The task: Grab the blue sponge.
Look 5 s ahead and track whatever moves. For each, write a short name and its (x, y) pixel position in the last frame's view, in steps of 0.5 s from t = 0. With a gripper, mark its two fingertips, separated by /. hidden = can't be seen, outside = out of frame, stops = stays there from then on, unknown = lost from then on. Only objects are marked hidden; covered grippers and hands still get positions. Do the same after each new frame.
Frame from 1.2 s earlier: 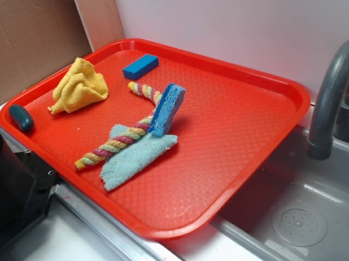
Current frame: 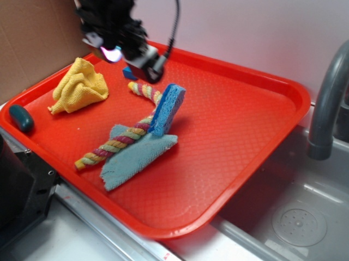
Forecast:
blue sponge: (167, 109) (167, 111) (166, 113) (167, 113) (168, 112) (169, 112) (169, 113) (173, 114) (154, 81) hidden hidden
multicolored twisted rope: (129, 129) (128, 128) (127, 126) (127, 125) (127, 125) (127, 125) (127, 125) (121, 126) stops
robot's right gripper: (120, 61)/(152, 76) (153, 98)/(180, 115) (162, 110)/(183, 122) (153, 85)/(168, 95) (164, 33)/(175, 39) (169, 65)/(181, 84) (171, 102)/(180, 126) (175, 116)/(184, 134) (156, 89)/(171, 104) outside/(105, 4) outside

